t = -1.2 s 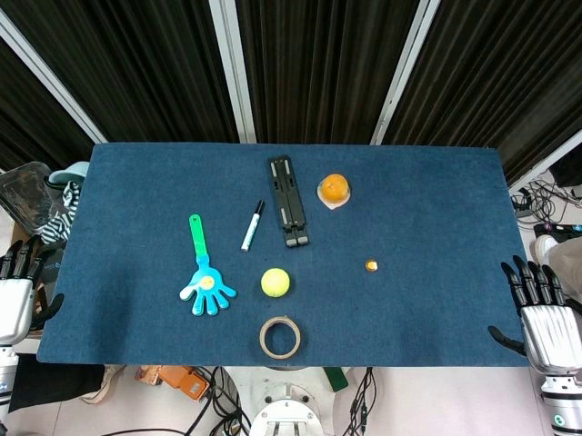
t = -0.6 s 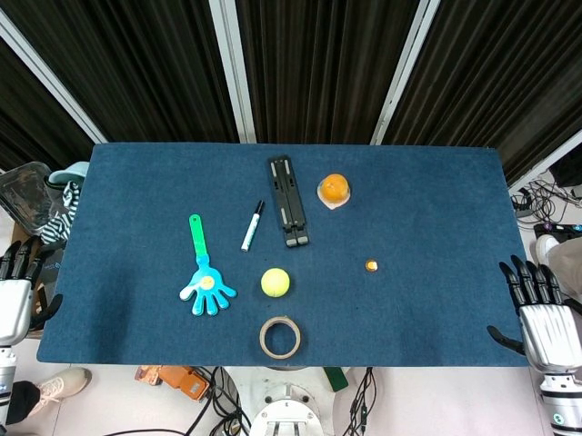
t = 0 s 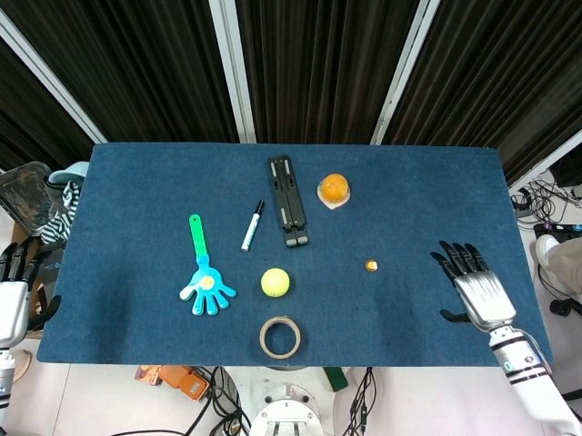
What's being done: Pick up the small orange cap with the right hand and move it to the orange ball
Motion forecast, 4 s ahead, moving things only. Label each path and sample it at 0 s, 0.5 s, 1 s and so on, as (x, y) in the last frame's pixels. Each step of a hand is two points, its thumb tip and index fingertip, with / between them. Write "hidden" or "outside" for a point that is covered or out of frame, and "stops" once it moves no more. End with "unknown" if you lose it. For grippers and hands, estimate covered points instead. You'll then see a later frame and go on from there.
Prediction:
small orange cap: (371, 265) (371, 265) (371, 265) (371, 265) (371, 265) (371, 266) (368, 264) (350, 248) (319, 227)
right robot hand: (442, 312)/(432, 253) (408, 287)/(398, 250) (394, 276)/(387, 250) (380, 273)/(375, 253) (375, 275)/(370, 256) (373, 274)/(369, 258) (368, 271)/(366, 257) (350, 256)/(347, 241) (319, 235)/(315, 220)

